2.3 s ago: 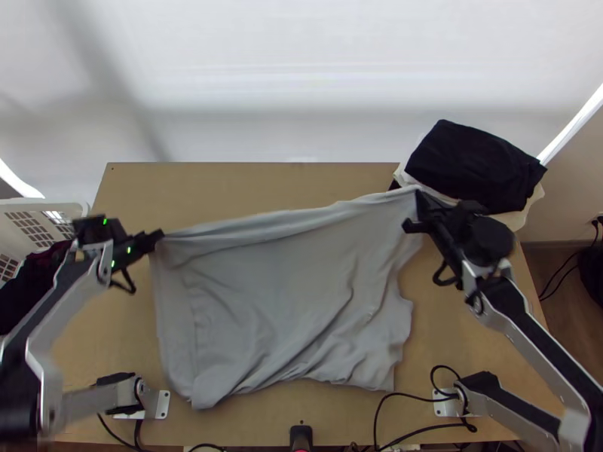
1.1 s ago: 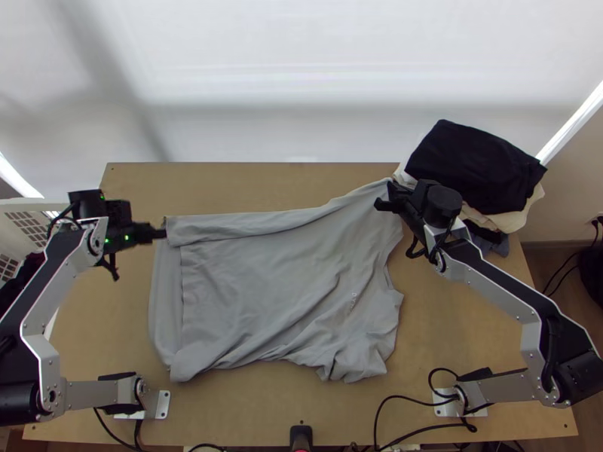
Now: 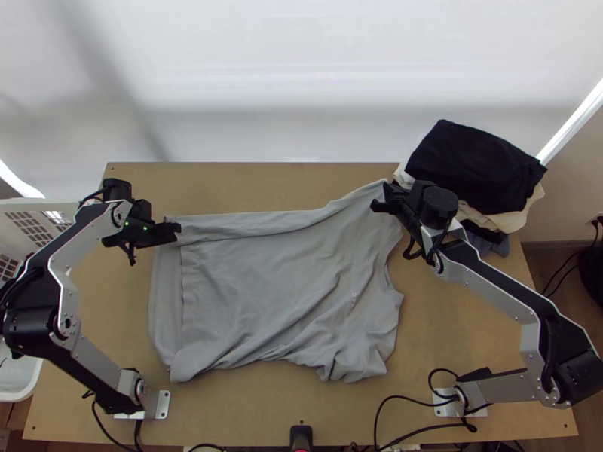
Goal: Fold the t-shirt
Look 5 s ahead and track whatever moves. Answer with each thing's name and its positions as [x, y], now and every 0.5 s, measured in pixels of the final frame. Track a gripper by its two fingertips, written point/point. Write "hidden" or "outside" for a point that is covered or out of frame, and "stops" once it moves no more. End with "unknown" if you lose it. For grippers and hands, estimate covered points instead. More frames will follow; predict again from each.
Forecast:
grey t-shirt: [280, 285] [280, 285] [280, 283] [276, 249] [287, 143] [283, 73] [292, 232] [288, 315] [290, 303] [292, 291] [281, 257]
robot's left gripper: [172, 239]/[172, 239] [174, 239]/[174, 239] [173, 228]/[173, 228] [125, 167]/[157, 155] [66, 81]/[102, 62] outside outside [86, 218]/[86, 218] [134, 243]/[154, 235] [133, 221]/[161, 206] [133, 188]/[158, 171]
robot's right gripper: [386, 179]/[386, 179] [386, 179]/[386, 179] [392, 176]/[392, 176] [408, 139]/[408, 139] [481, 17]/[481, 17] outside outside [513, 191]/[513, 191] [440, 204]/[440, 204] [414, 176]/[414, 176] [392, 148]/[392, 148]

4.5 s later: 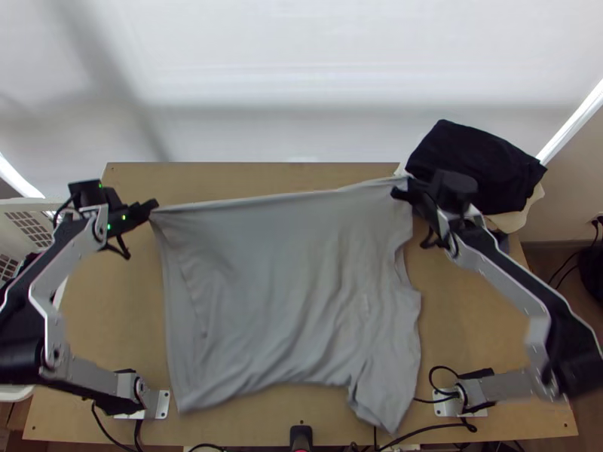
grey t-shirt: [292, 290] [280, 255] stops
robot's left gripper: [133, 218]/[160, 203] [141, 181]/[149, 175] [133, 178]/[133, 178] [124, 186]/[124, 186] [156, 254]/[156, 254] [158, 289]/[158, 289] [151, 302]/[151, 302] [153, 334]/[153, 334] [163, 352]/[163, 352] [178, 348]/[178, 348] [169, 312]/[169, 312]
robot's right gripper: [413, 175]/[413, 175] [390, 146]/[390, 146] [393, 142]/[393, 142] [420, 218]/[420, 218] [425, 285]/[425, 285] [405, 312]/[405, 312] [395, 304]/[395, 304] stops

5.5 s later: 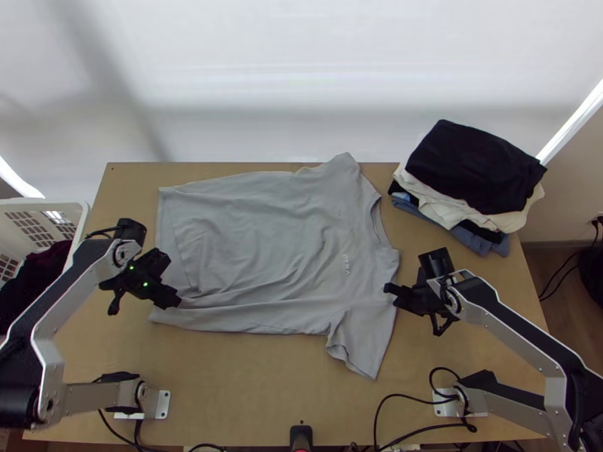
grey t-shirt: [281, 254] [281, 254] [281, 254] [281, 254] [281, 254] [281, 254] [281, 241] [268, 201] [249, 147] [261, 117] [291, 142]
robot's left gripper: [169, 299]/[169, 299] [153, 301]/[153, 301] [153, 310]/[153, 310] [155, 310]/[155, 310] [157, 314]/[157, 314] [164, 305]/[164, 305] [136, 256]/[169, 256] [98, 196]/[133, 184] [11, 109]/[53, 88] outside outside
robot's right gripper: [394, 301]/[394, 301] [394, 301]/[394, 301] [392, 300]/[392, 300] [392, 300]/[392, 300] [392, 300]/[392, 300] [394, 298]/[394, 298] [414, 266]/[414, 266] [428, 183]/[428, 183] [449, 64]/[449, 64] outside outside

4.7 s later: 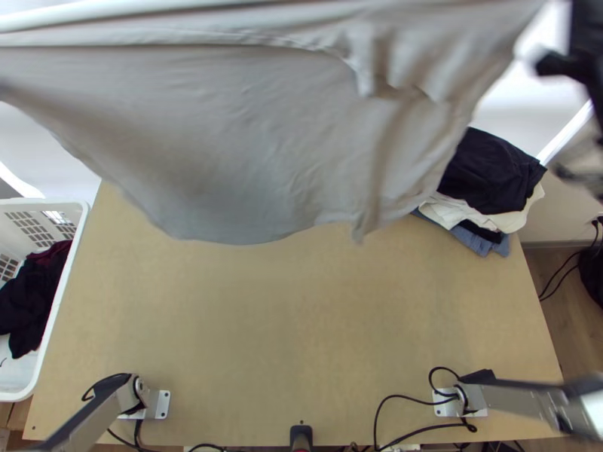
grey t-shirt: [266, 105] [290, 192] [285, 315] [291, 321] [296, 322] [292, 296] [291, 288] [291, 290] [292, 296] stops
robot's left gripper: outside outside [13, 217]/[30, 213] [110, 241]/[110, 241] [127, 227]/[138, 224] [135, 206]/[144, 202] [138, 197]/[147, 193] [141, 218]/[150, 213] [134, 247]/[164, 233] [151, 256]/[151, 256] [152, 264]/[152, 264]
robot's right gripper: outside outside [517, 183]/[517, 183] [421, 217]/[421, 217] [402, 202]/[402, 202] [389, 181]/[389, 181] [383, 166]/[383, 166] [386, 186]/[386, 186] [391, 207]/[391, 207] [392, 225]/[392, 225] [406, 229]/[406, 229]

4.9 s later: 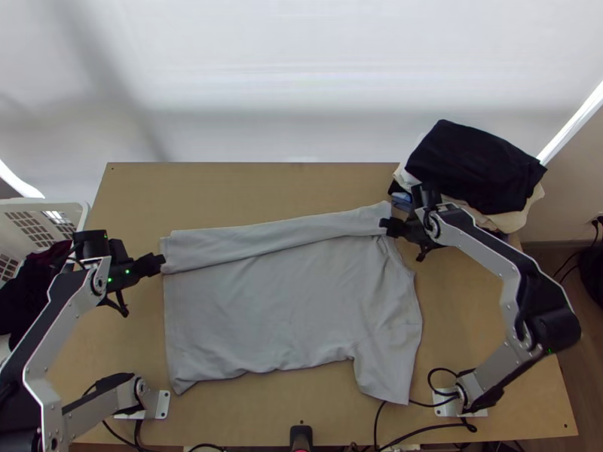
robot's left gripper: [153, 265]/[153, 265] [143, 256]/[143, 256] [148, 256]/[148, 256] [147, 259]/[147, 259] [176, 303]/[176, 303] [176, 366]/[176, 366] [177, 376]/[177, 376] [181, 379]/[181, 379] [181, 376]/[181, 376] [180, 365]/[180, 365] [166, 326]/[190, 354]
robot's right gripper: [400, 230]/[400, 230] [426, 279]/[426, 279] [420, 335]/[420, 335] [417, 341]/[417, 341] [416, 345]/[416, 345] [414, 344]/[414, 344] [414, 343]/[414, 343] [414, 341]/[414, 341] [415, 333]/[415, 333] [422, 330]/[422, 330] [426, 306]/[426, 306]

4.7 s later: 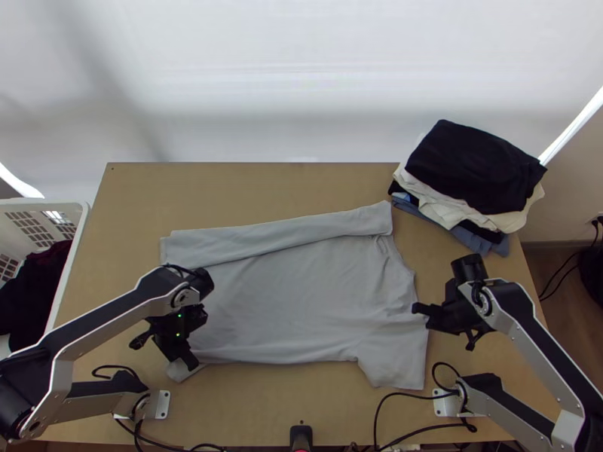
grey t-shirt: [296, 296] [292, 282] [289, 268] [285, 256] [283, 251] stops
robot's left gripper: [163, 346]/[185, 373] [168, 312]/[193, 338] [164, 281]/[190, 306] [156, 244]/[184, 265] [162, 228]/[171, 234] [154, 220]/[181, 237] [168, 224]/[168, 224] [146, 225]/[146, 225] [150, 251]/[150, 251] [170, 266]/[170, 266] [194, 265]/[194, 265]
robot's right gripper: [427, 324]/[427, 324] [425, 293]/[425, 293] [415, 251]/[415, 251] [397, 208]/[397, 208] [388, 193]/[388, 193] [389, 192]/[389, 192] [394, 170]/[394, 170] [426, 138]/[426, 138] [427, 147]/[427, 147] stops

